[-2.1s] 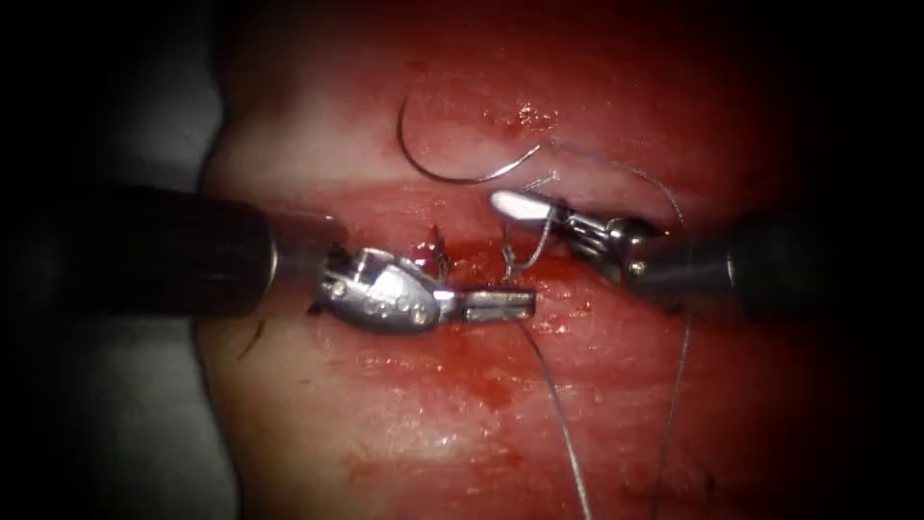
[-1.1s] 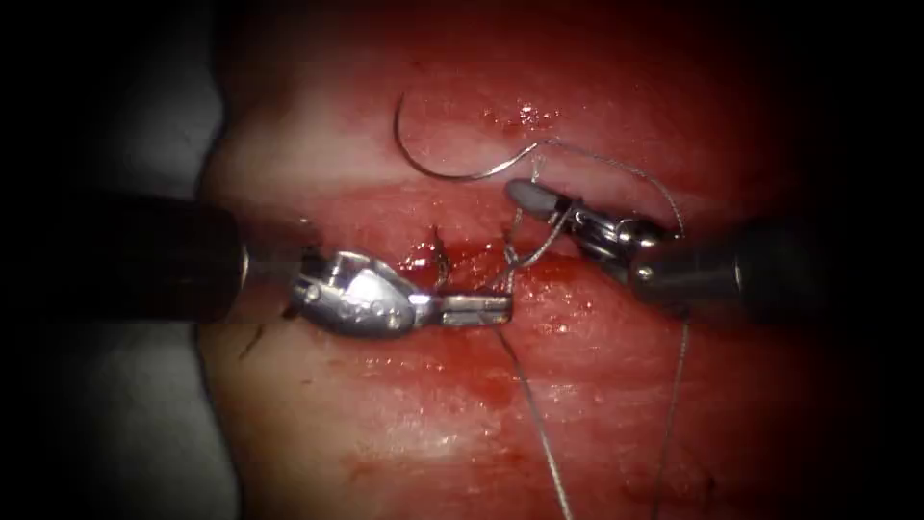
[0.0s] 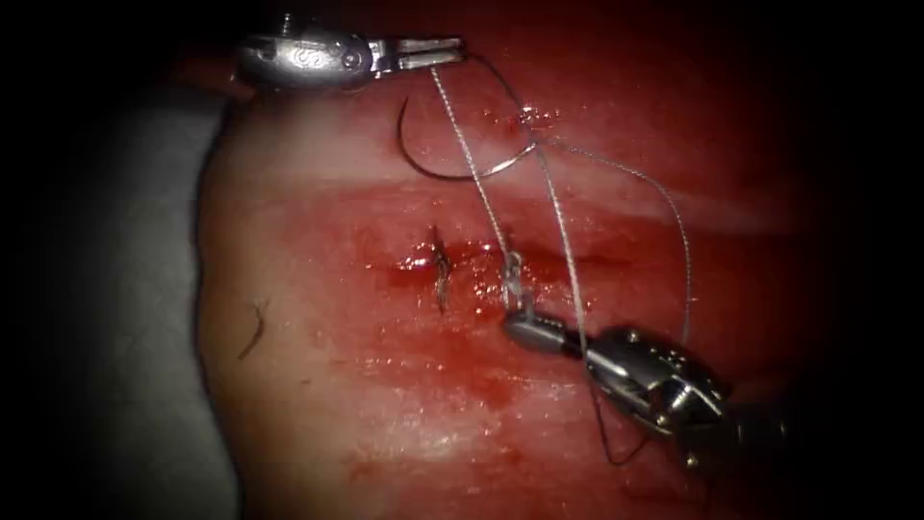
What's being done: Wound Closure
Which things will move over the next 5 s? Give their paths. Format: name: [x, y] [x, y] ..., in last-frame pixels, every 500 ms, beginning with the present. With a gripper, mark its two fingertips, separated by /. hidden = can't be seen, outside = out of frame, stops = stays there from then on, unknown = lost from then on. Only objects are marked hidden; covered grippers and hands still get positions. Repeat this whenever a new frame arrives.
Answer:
long gray suture thread: [583, 253] [582, 239] [581, 225] [579, 215] [573, 222] [576, 259] [593, 299] [596, 308] [598, 318] [603, 321] [612, 321]
short gray thread piece: [523, 308] [521, 313] [519, 318] [519, 325] [537, 331] [565, 325] [579, 306] [598, 276] [611, 249] [601, 233] [599, 231]
left gripper: [463, 42]/[465, 56] outside outside outside outside [491, 26]/[495, 36] [490, 67]/[494, 87] [483, 73]/[487, 94] [480, 85]/[483, 107] [497, 101]/[500, 124] [521, 115]/[524, 138]
right gripper: [510, 316]/[505, 325] [512, 325]/[507, 333] [514, 333]/[509, 342] [516, 347]/[511, 355] [514, 362]/[500, 391] [531, 358]/[502, 421] [552, 322]/[520, 390] [524, 260]/[489, 329] [502, 205]/[463, 275] [483, 184]/[443, 253] [470, 182]/[428, 242]

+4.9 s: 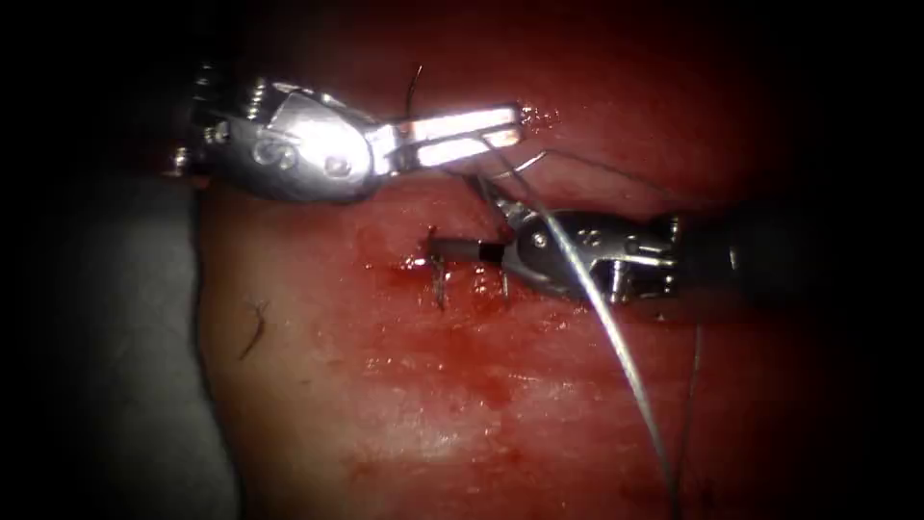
long gray suture thread: [611, 321] [619, 324] [605, 330] [576, 341] [615, 343] [642, 332] [642, 337] stops
left gripper: [517, 113]/[520, 136] [536, 125]/[539, 148] [499, 146]/[501, 169] [361, 201]/[362, 264] [189, 289]/[179, 452] [95, 296]/[69, 419] outside [362, 185]/[371, 441] [464, 187]/[482, 380] [591, 189]/[621, 305] [628, 178]/[651, 264]
right gripper: [476, 179]/[429, 247] [442, 193]/[422, 223] [436, 197]/[421, 226] [490, 198]/[452, 269] [589, 217]/[551, 291] [634, 212]/[596, 285] [643, 244]/[605, 316] [628, 272]/[601, 337] [653, 270]/[633, 320] [689, 261]/[674, 295] [761, 234]/[752, 269]

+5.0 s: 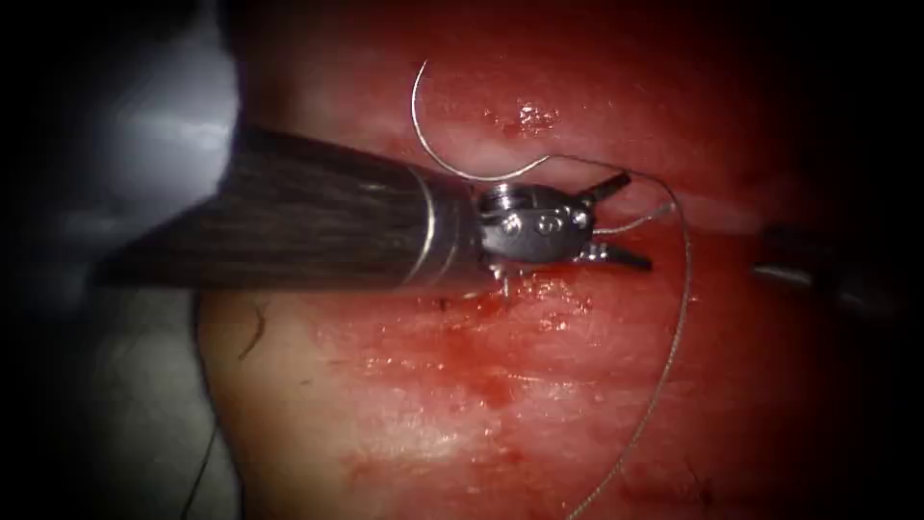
short gray thread piece: [606, 228] [606, 228] [606, 228] [596, 221] [520, 178] [523, 182] [521, 177] [521, 176] [521, 179] [460, 180] [384, 180]
left gripper: [628, 178]/[651, 264] [632, 189]/[647, 248] [655, 189]/[670, 240] [638, 209]/[640, 221] [570, 165]/[572, 179] [577, 178]/[579, 194] [570, 172]/[572, 188] [570, 170]/[571, 187] [569, 173]/[572, 189] [508, 170]/[511, 186] [431, 167]/[435, 182]
right gripper: [761, 234]/[752, 269] [759, 231]/[749, 267] [749, 231]/[738, 267] [742, 218]/[716, 280] [640, 240]/[621, 302] [573, 221]/[549, 286] [521, 208]/[488, 262] [486, 195]/[445, 244] [438, 222]/[424, 241] [471, 204]/[456, 234] [525, 171]/[500, 225]

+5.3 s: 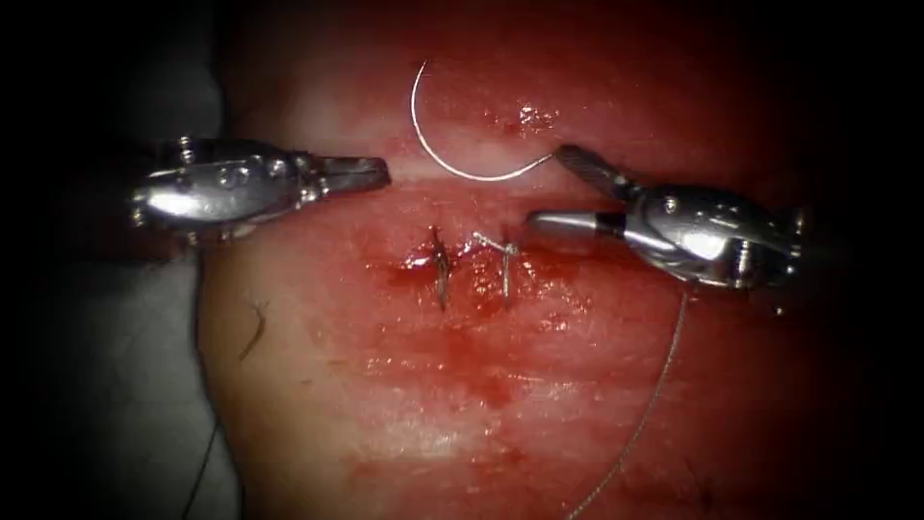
short gray thread piece: [338, 181] [310, 213] [283, 246] [261, 245] [241, 243] [236, 238] stops
left gripper: [385, 165]/[390, 179] [326, 157]/[344, 217] [266, 150]/[297, 256] [250, 150]/[281, 254] [221, 160]/[249, 261] [171, 193]/[186, 285] [238, 150]/[257, 240] [342, 107]/[374, 184] [413, 98]/[445, 165] [417, 95]/[450, 153] [422, 91]/[456, 142]
right gripper: [557, 152]/[527, 220] [581, 144]/[551, 212] [605, 136]/[576, 204] [603, 137]/[574, 207] [602, 139]/[573, 209] [604, 138]/[575, 209] [617, 138]/[590, 212] [636, 142]/[611, 221] [630, 143]/[605, 222] [621, 147]/[597, 227] [612, 150]/[589, 231]

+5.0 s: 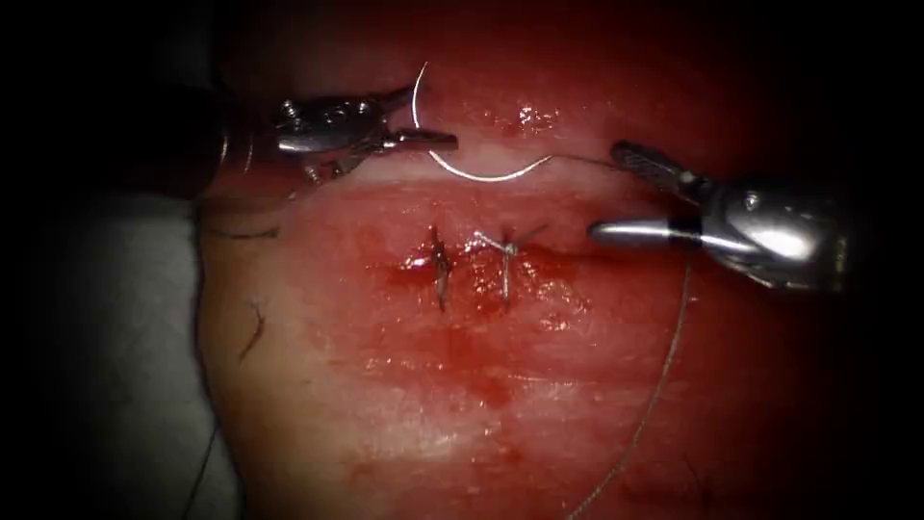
curved suture needle: [465, 140] [478, 145] [491, 151] [512, 179] [498, 206] [494, 220] [506, 233] [528, 243] [550, 244] [534, 246] [513, 260]
long gray suture thread: [650, 338] [627, 355] [604, 372] [626, 389] [625, 408] [659, 422] [682, 428] [707, 427] [723, 411] [716, 409] [707, 423]
left gripper: [422, 91]/[456, 142] [433, 70]/[461, 106] [445, 49]/[467, 71] [453, 77]/[476, 95] [430, 104]/[455, 123] [412, 125]/[451, 166] [397, 136]/[475, 239] [385, 142]/[475, 296] [416, 142]/[470, 300] [504, 153]/[556, 287] [495, 237]/[527, 334]
right gripper: [612, 150]/[589, 231] [614, 185]/[594, 264] [616, 220]/[598, 297] [539, 304]/[529, 338] [517, 298]/[491, 353] [564, 252]/[533, 299] [575, 247]/[553, 277] [600, 239]/[585, 257] [634, 231]/[621, 249] [625, 231]/[611, 250] [608, 251]/[595, 269]

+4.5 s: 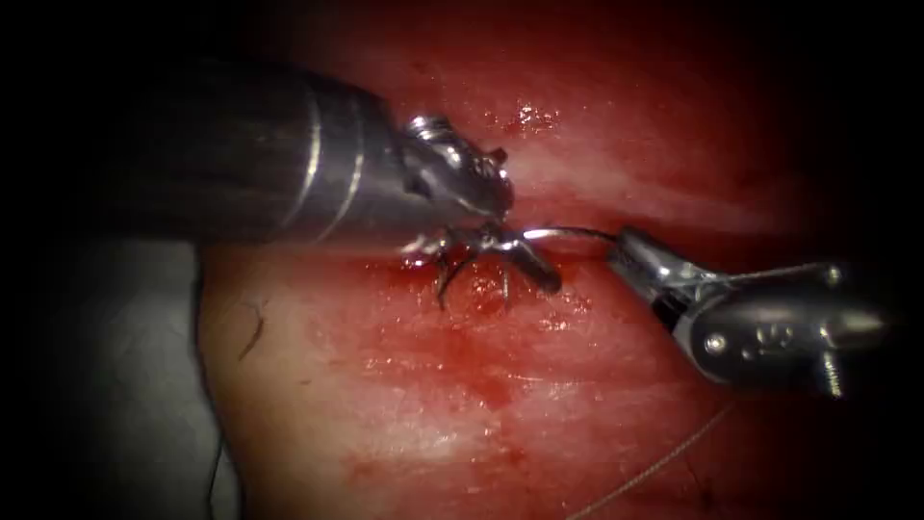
curved suture needle: [534, 246] [513, 260] [508, 261] [505, 261] [513, 251] [537, 226] [556, 242] [575, 258] [589, 276] [598, 298] [613, 313]
long gray suture thread: [716, 409] [707, 423] [703, 426] [699, 426] [689, 415] [658, 394] [620, 402] [583, 409] [565, 416] [562, 418] [556, 420]
left gripper: [504, 153]/[556, 287] [495, 237]/[527, 334] [496, 255]/[513, 307] [497, 267]/[503, 285] [506, 250]/[512, 269] [542, 209]/[549, 234] [573, 222]/[579, 246] [604, 235]/[610, 258] [623, 254]/[628, 274] [633, 275]/[636, 295] [650, 290]/[655, 309]
right gripper: [625, 231]/[611, 250] [608, 251]/[595, 269] [602, 254]/[589, 273] [605, 248]/[583, 281] [642, 212]/[580, 295] [673, 198]/[604, 280] [679, 191]/[612, 278] [685, 183]/[620, 275] [664, 188]/[602, 284] [648, 198]/[594, 286] [625, 229]/[605, 263]

